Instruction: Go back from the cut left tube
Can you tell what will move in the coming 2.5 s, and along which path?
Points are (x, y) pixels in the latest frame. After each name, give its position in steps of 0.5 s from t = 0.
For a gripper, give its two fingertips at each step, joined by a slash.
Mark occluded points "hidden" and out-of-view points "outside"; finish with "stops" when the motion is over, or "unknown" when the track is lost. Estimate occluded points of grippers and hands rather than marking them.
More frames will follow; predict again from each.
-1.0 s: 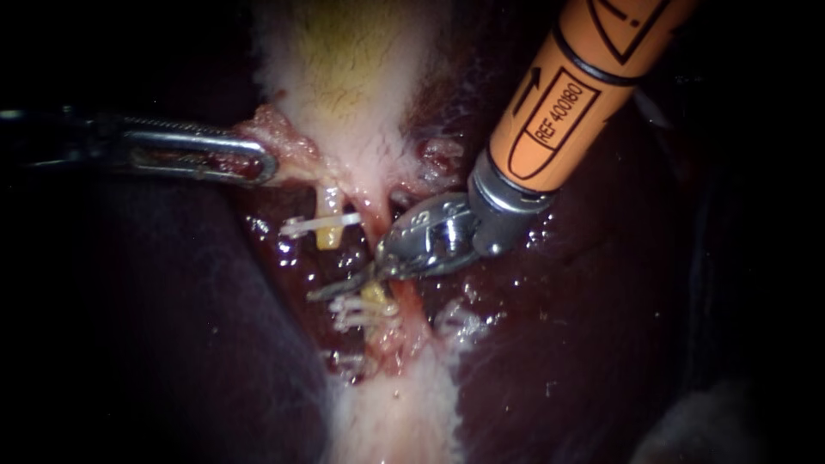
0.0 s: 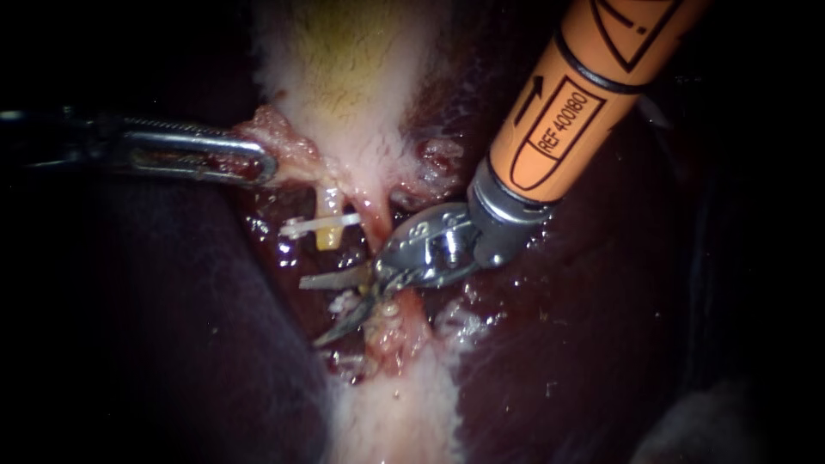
yellow-white gallbladder: (351, 93) (351, 93) (351, 93) (359, 95) (368, 98) (373, 99)
left gripper: (277, 168)/(268, 152) (276, 166)/(267, 151) (273, 165)/(264, 150) (295, 172)/(286, 157) (316, 180)/(308, 164) (329, 184)/(321, 169)
right gripper: (300, 282)/(313, 344) (361, 269)/(366, 339) (486, 244)/(490, 320) (493, 242)/(499, 317) (501, 240)/(508, 315) (505, 238)/(513, 313)

